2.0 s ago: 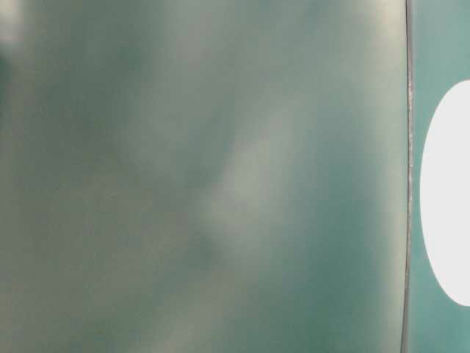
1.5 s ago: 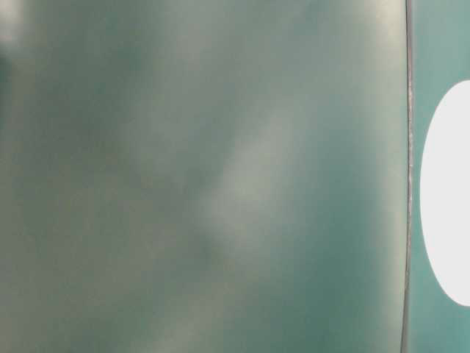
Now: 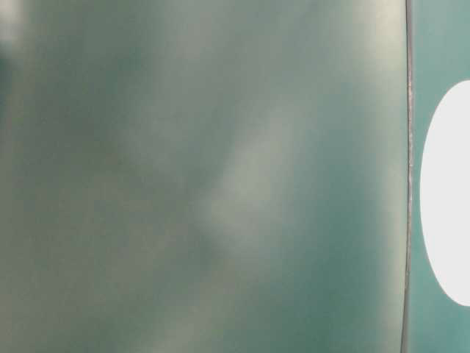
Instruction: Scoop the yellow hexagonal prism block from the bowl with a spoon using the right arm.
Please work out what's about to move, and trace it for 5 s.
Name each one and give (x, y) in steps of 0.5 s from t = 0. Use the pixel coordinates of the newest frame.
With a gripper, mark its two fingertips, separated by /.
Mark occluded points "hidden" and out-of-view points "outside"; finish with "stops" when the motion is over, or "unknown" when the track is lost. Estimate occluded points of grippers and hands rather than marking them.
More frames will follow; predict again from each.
red plastic spoon: hidden hidden hidden hidden hidden hidden hidden (419, 38) (396, 56) (395, 71) (424, 96)
robot's right gripper: outside outside outside outside outside outside outside outside (340, 7)/(345, 22) (333, 40)/(340, 47) (381, 81)/(379, 84)

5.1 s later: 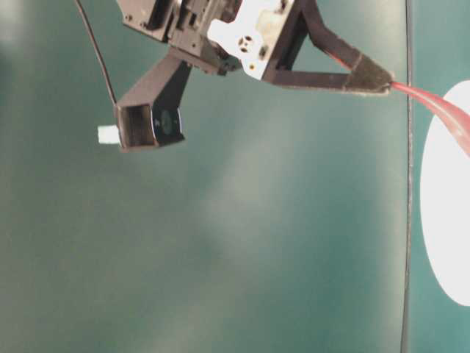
red plastic spoon: (432, 103) (443, 101) (455, 99) (464, 118) (462, 148) (456, 177) (439, 177) (413, 158) (412, 127) (434, 108) (457, 104)
robot's right gripper: (388, 81)/(385, 84) (415, 84)/(407, 85) (437, 90)/(426, 90) (450, 121)/(437, 118) (441, 159)/(428, 153) (422, 186)/(410, 178) (403, 194)/(393, 185) (340, 157)/(338, 153) (364, 104)/(361, 103) (398, 103)/(390, 100) (432, 113)/(419, 110)

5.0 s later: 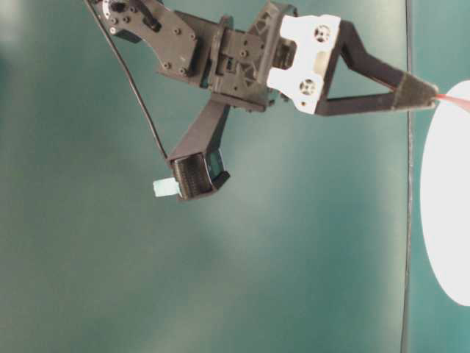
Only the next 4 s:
red plastic spoon: (457, 101) (461, 143) (451, 187) (448, 200) (449, 198) (416, 188) (310, 177) (252, 166) (236, 160)
yellow hexagonal prism block: hidden hidden hidden (469, 268) (469, 261) (427, 247) (311, 225) (249, 208) (234, 201)
robot's right gripper: (431, 111)/(418, 108) (435, 156)/(422, 148) (413, 190)/(402, 179) (408, 196)/(398, 184) (407, 191)/(398, 179) (375, 162)/(370, 154) (267, 138)/(275, 135) (198, 115)/(213, 115) (197, 115)/(213, 116)

